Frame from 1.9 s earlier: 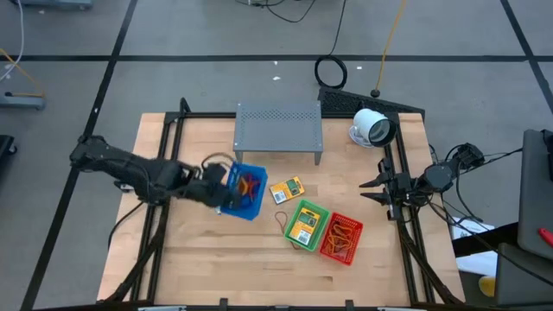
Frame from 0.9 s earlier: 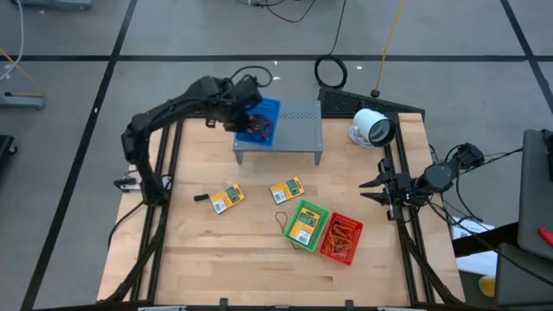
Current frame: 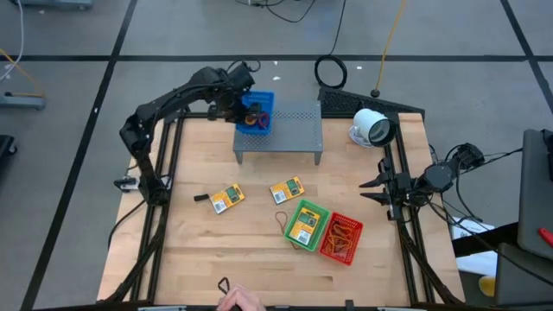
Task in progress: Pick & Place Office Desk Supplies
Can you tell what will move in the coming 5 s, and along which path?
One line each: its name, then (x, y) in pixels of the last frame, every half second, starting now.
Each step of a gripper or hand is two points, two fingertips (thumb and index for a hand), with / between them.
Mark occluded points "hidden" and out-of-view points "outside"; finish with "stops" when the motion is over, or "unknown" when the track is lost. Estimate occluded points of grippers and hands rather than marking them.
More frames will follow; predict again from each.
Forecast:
blue plastic basket with scissors: (255, 112) (251, 120) stops
human hand: (219, 303)/(233, 287) (214, 307)/(225, 293) (213, 308)/(223, 295) (213, 308)/(223, 295) outside outside outside outside outside outside outside
robot's left gripper: (243, 124)/(243, 124) (239, 133)/(239, 133) (239, 132)/(240, 132) (238, 132)/(239, 132) (236, 132)/(241, 132) (234, 132)/(243, 131) (230, 128)/(240, 126) (228, 122)/(236, 121) (246, 142)/(252, 147) (264, 149)/(269, 157) (283, 165)/(287, 172)

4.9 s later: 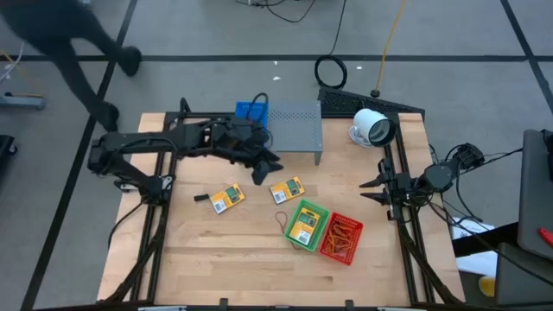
small yellow box: (227, 199) (227, 199) (227, 199) (227, 199) (227, 199) (227, 199) (227, 199) (231, 209) (235, 218) stops
robot's left gripper: (280, 158)/(284, 166) (292, 184)/(299, 188) (290, 183)/(298, 187) (270, 186)/(279, 190) (238, 182)/(247, 186) (229, 188)/(238, 192) (219, 187)/(228, 190) (230, 198)/(239, 202) (233, 212)/(241, 216) (249, 202)/(257, 206) (260, 203)/(261, 211)

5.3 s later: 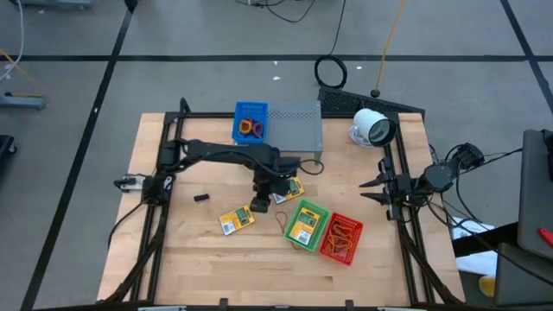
small yellow box: (236, 220) (236, 220) (236, 220) (236, 220) (232, 223) (233, 227) (248, 221) (278, 214) (299, 210) (312, 207) (326, 203)
human hand: outside outside outside (66, 29)/(61, 36) (45, 78)/(40, 86) outside outside outside outside outside outside
robot's left gripper: (263, 203)/(261, 211) (254, 205)/(251, 213) (250, 210)/(247, 217) (249, 214)/(245, 221) (244, 214)/(240, 221) (238, 217)/(238, 217) (247, 214)/(247, 214) (273, 208)/(273, 208) (284, 205)/(284, 205) (302, 205)/(302, 205) (318, 194)/(318, 194)

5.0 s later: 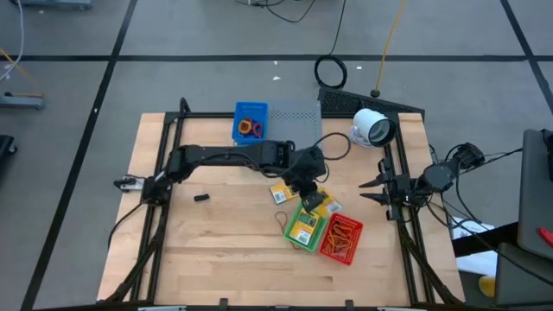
small yellow box: (326, 203) (318, 190) (313, 192) (306, 196) (303, 201) (311, 212) (312, 215) (309, 217) (307, 220) (308, 224) (310, 224)
robot's left gripper: (318, 194)/(318, 194) (313, 188)/(313, 188) (306, 190)/(306, 190) (306, 192)/(306, 192) (301, 203)/(301, 203) (312, 213)/(312, 213) (309, 219)/(309, 219) (302, 220)/(302, 220) (308, 222)/(308, 222) (308, 228)/(311, 225) (308, 236)/(310, 231)

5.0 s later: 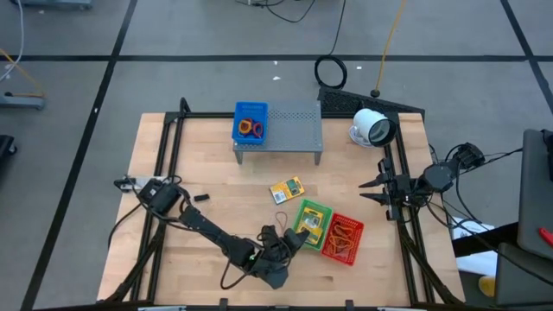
robot's left gripper: (308, 236)/(310, 231) (306, 233)/(308, 229) (309, 241)/(312, 237) (311, 245)/(316, 239) (315, 240)/(320, 232) (309, 236)/(316, 229) (310, 239)/(318, 231) (314, 232)/(322, 224) (315, 231)/(323, 221) (299, 227)/(308, 217) (294, 219)/(305, 212)

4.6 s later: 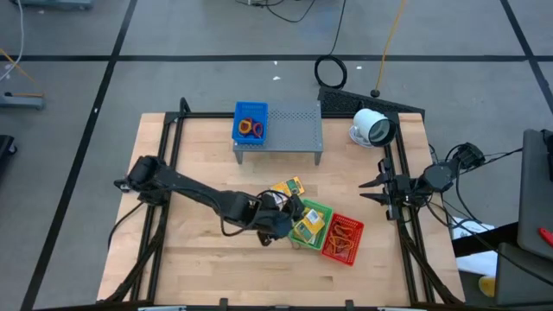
robot's left gripper: (296, 227)/(306, 217) (286, 216)/(298, 210) (262, 204)/(273, 207) (268, 204)/(273, 217) (286, 194)/(287, 209) (296, 178)/(294, 193) (293, 169)/(294, 185) (280, 167)/(281, 183) (245, 172)/(242, 190) (232, 183)/(227, 197) (234, 185)/(229, 198)
robot's right gripper: (361, 194)/(360, 187) (361, 194)/(360, 187) (361, 194)/(360, 187) (361, 194)/(360, 187) (361, 194)/(360, 187) (362, 194)/(362, 187) (371, 163)/(369, 161) (336, 185)/(336, 182) (294, 198)/(296, 195) (293, 189)/(297, 187) (293, 188)/(297, 186)

